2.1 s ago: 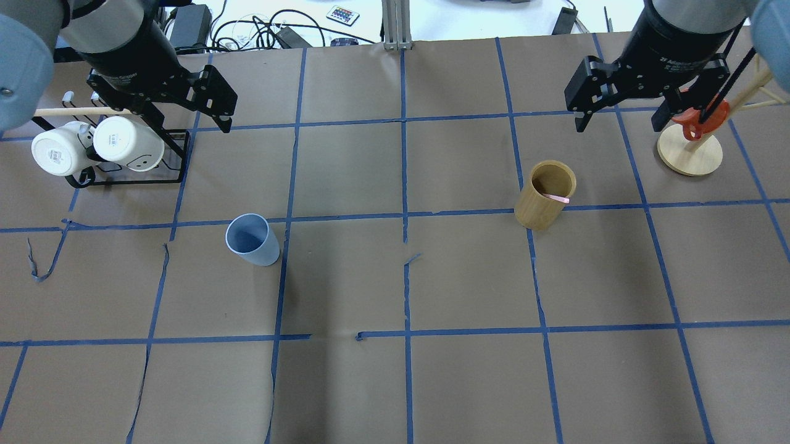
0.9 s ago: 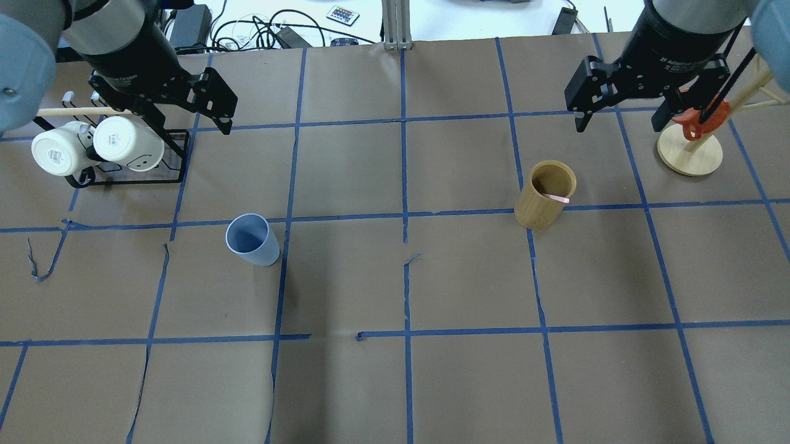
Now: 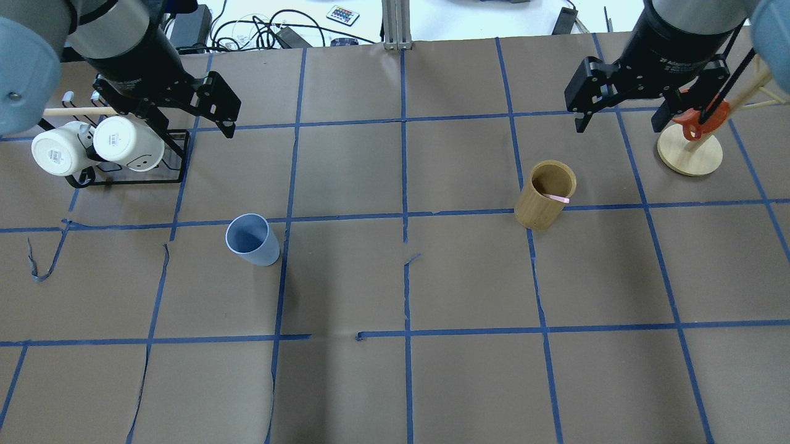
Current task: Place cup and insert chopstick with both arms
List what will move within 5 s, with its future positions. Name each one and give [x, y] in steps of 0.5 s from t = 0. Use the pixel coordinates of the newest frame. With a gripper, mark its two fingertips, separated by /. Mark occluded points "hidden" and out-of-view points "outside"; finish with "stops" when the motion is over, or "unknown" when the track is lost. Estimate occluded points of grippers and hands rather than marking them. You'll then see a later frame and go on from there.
light blue cup: [253, 239] [253, 239] [253, 239] [253, 239] [253, 239] [253, 239] [255, 233] [279, 211] [351, 200] [391, 192] [402, 191]
robot's left gripper: [169, 128]/[230, 132] [173, 139]/[232, 144] [188, 189]/[236, 198] [200, 217]/[245, 222] [196, 229]/[240, 230] [212, 240]/[245, 240] [230, 236]/[233, 235] [269, 208]/[272, 208] [337, 204]/[339, 203] [373, 196]/[376, 195] [383, 195]/[386, 194]
robot's right gripper: [581, 127]/[652, 126] [581, 127]/[652, 127] [578, 153]/[647, 154] [561, 165]/[622, 173] [541, 166]/[597, 179] [540, 180]/[595, 194] [546, 188]/[584, 198] [550, 195]/[576, 203] [552, 196]/[573, 202] [554, 198]/[569, 202] [555, 198]/[560, 199]

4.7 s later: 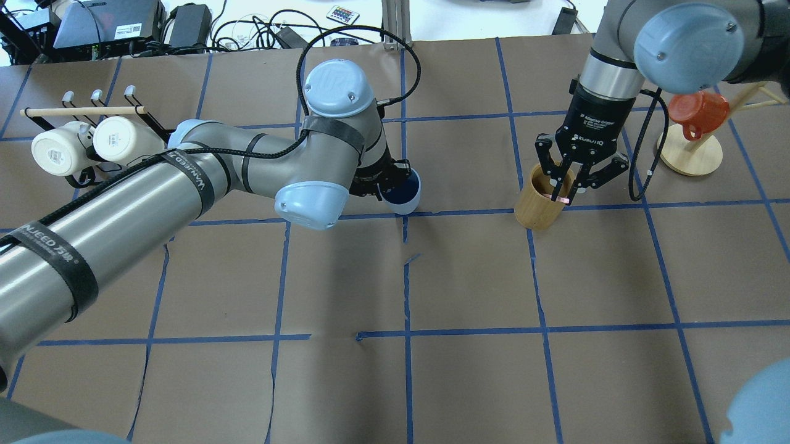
pink chopstick: [551, 197] [549, 194] [554, 184] [558, 171] [562, 158] [528, 140] [473, 121] [423, 118] [385, 136] [385, 145] [383, 153]
robot's left gripper: [381, 194]/[384, 194] [383, 195]/[386, 195] [373, 195]/[394, 191] [350, 180]/[394, 171] [299, 157]/[348, 152] [230, 117]/[284, 114] [203, 103]/[262, 102] [196, 126]/[256, 128] stops
robot's right gripper: [554, 198]/[567, 202] [555, 196]/[560, 197] [559, 182]/[564, 183] [567, 166]/[572, 168] [569, 153]/[574, 154] [547, 135]/[552, 138] [464, 105]/[469, 109] [390, 101]/[393, 106] [377, 119]/[379, 123] [375, 129]/[378, 133] [374, 136]/[376, 140]

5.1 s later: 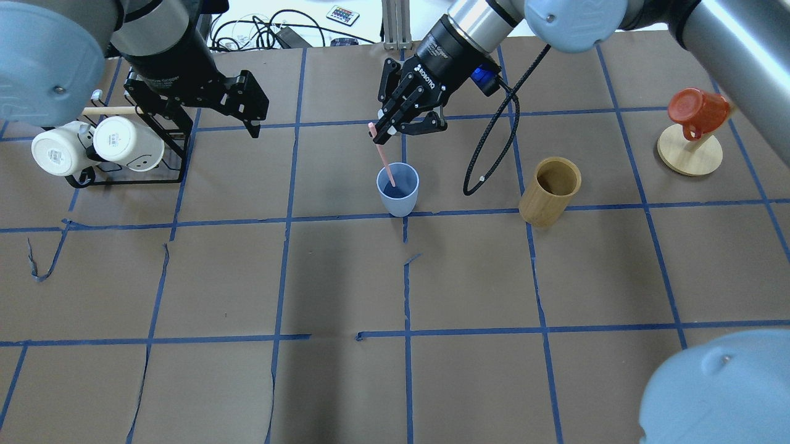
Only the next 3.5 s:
pink chopstick: [383, 155] [379, 191] stops
robot's right gripper: [374, 137]/[377, 141] [371, 116]/[391, 147] [424, 86]/[459, 130] [503, 103]/[561, 130] [563, 109]/[632, 113] [565, 110]/[635, 110] [567, 137]/[638, 137] [567, 141]/[637, 141]

